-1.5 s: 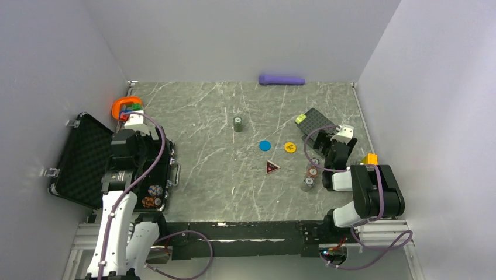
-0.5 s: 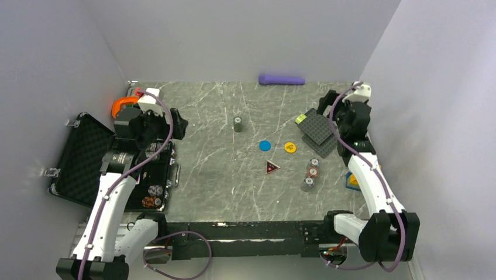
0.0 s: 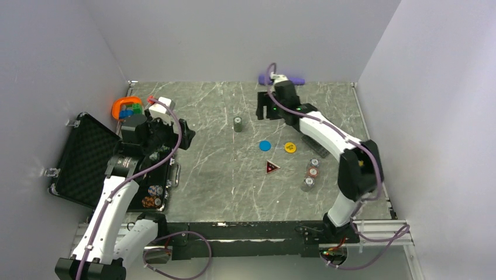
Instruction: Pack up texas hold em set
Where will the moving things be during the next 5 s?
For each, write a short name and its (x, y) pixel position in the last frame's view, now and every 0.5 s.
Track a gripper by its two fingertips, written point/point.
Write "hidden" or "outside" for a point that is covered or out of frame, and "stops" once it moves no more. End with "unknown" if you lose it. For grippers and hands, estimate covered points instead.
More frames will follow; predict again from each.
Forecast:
green poker chip stack: (238, 124) (238, 124) (238, 124) (238, 124) (239, 134) (235, 154) (232, 157) (232, 156) (231, 155) hidden hidden
left gripper: (195, 134)/(184, 122) (197, 135)/(186, 123) (199, 136)/(188, 124) (200, 136)/(189, 125) (207, 142)/(195, 131) (222, 157)/(210, 139) (232, 166)/(223, 147) (235, 166)/(229, 154) (235, 165)/(229, 155) (218, 159)/(213, 149) (186, 154)/(180, 146)
right gripper: (259, 119)/(270, 119) (245, 122)/(258, 121) (231, 124)/(246, 122) (232, 125)/(243, 123) (234, 133)/(245, 130) (231, 149)/(241, 148) (228, 152)/(239, 152) (228, 152)/(238, 152) (227, 151)/(237, 152) (236, 140)/(249, 146) (253, 126)/(269, 136)

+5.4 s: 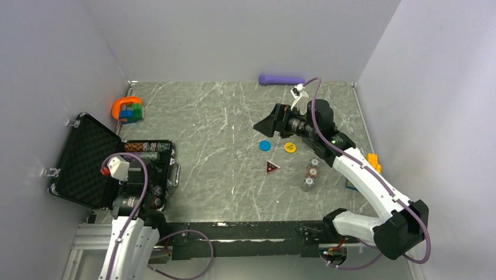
left gripper: (157, 173)/(144, 169) (146, 189)/(144, 176) (142, 198)/(141, 186) (142, 201)/(141, 190) (141, 204)/(140, 193) (140, 206)/(139, 194) (140, 204)/(138, 189) (135, 200)/(133, 185) (130, 199)/(129, 189) (129, 201)/(127, 194) (131, 202)/(130, 197)
right gripper: (253, 127)/(270, 137) (259, 117)/(275, 129) (260, 115)/(276, 128) (260, 115)/(276, 128) (260, 116)/(276, 129) (260, 117)/(276, 129) (260, 117)/(277, 130) (262, 118)/(277, 131) (265, 120)/(280, 132) (266, 120)/(281, 133) (267, 122)/(282, 136)

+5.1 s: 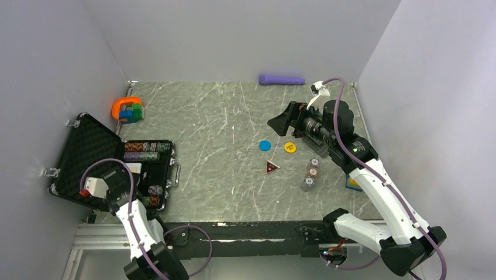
gray-purple poker chip stack: (307, 185) (307, 185) (307, 185) (307, 185) (307, 185) (307, 185) (307, 185) (307, 185) (306, 184) (293, 177) (258, 166)
left gripper: (132, 203)/(130, 197) (133, 202)/(132, 196) (135, 178)/(132, 170) (173, 146)/(169, 127) (203, 131)/(198, 112) (207, 135)/(201, 121) (208, 135)/(201, 121) (208, 135)/(201, 121) (211, 136)/(203, 121) (221, 144)/(210, 127) (234, 163)/(224, 141)
right gripper: (267, 122)/(282, 136) (268, 124)/(282, 138) (275, 123)/(285, 138) (287, 141)/(301, 147) (294, 160)/(309, 164) (299, 174)/(315, 180) (300, 176)/(314, 183) (301, 179)/(314, 185) (301, 177)/(313, 184) (290, 171)/(301, 176) (258, 160)/(268, 164)

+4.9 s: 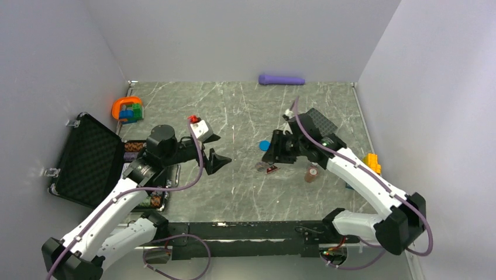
gray-purple poker chip stack: (263, 166) (242, 166) (240, 167) (239, 166) (239, 164) (234, 160) (205, 137) hidden hidden hidden (136, 190)
left gripper: (232, 160)/(221, 138) (241, 174)/(237, 152) (243, 175)/(237, 154) (243, 173)/(238, 157) (243, 171)/(239, 158) (238, 167)/(233, 154) (209, 146)/(202, 134) (152, 161)/(145, 151) (137, 182)/(135, 171) (136, 193)/(135, 181) (136, 195)/(135, 179)
right gripper: (262, 160)/(272, 164) (241, 161)/(250, 165) (238, 162)/(248, 165) (237, 161)/(247, 164) (237, 159)/(248, 162) (242, 149)/(257, 156) (254, 138)/(271, 149) (256, 137)/(273, 149) (255, 138)/(271, 149) stops

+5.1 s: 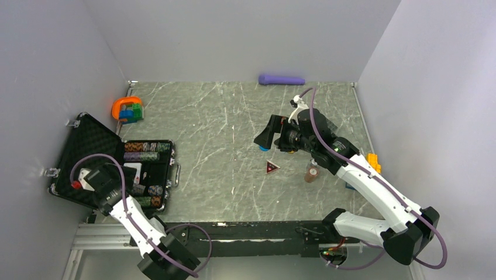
gray-purple poker chip stack: (136, 190) (136, 190) (136, 190) (136, 190) (138, 190) (144, 190) stops
left gripper: (136, 195)/(136, 178) (131, 193)/(131, 170) (129, 192)/(129, 167) (129, 193)/(130, 169) (132, 191)/(135, 169) (136, 189)/(144, 169) (140, 187)/(150, 168) (140, 182)/(150, 164) (148, 152)/(144, 137) (181, 134)/(174, 114) (194, 132)/(184, 114)
right gripper: (253, 141)/(268, 149) (254, 143)/(268, 150) (255, 144)/(269, 152) (258, 144)/(272, 153) (262, 143)/(276, 155) (265, 144)/(279, 158) (265, 143)/(278, 157) (266, 143)/(278, 157) (278, 144)/(286, 156) (298, 157)/(309, 161) (301, 168)/(314, 171)

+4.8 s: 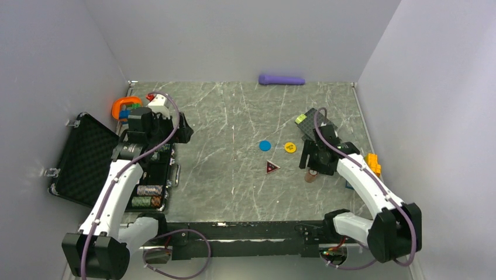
red poker chip stack: (312, 175) (312, 175) (310, 175) (283, 166) (253, 169) (244, 170) (236, 165) (212, 150) (188, 136) (151, 161) (128, 182)
left gripper: (193, 132)/(184, 114) (196, 131)/(185, 114) (200, 132)/(187, 115) (223, 151)/(212, 134) (237, 172)/(234, 154) (242, 178)/(239, 161) (238, 172)/(233, 159) (217, 157)/(212, 145) (197, 142)/(190, 131) (157, 167)/(153, 155) (131, 187)/(129, 175)
right gripper: (301, 168)/(314, 170) (303, 169)/(316, 172) (304, 171)/(315, 173) (281, 161)/(291, 164) (250, 164)/(261, 166) (241, 165)/(252, 166) (242, 160)/(254, 162) (248, 150)/(263, 153) (255, 139)/(272, 144) stops

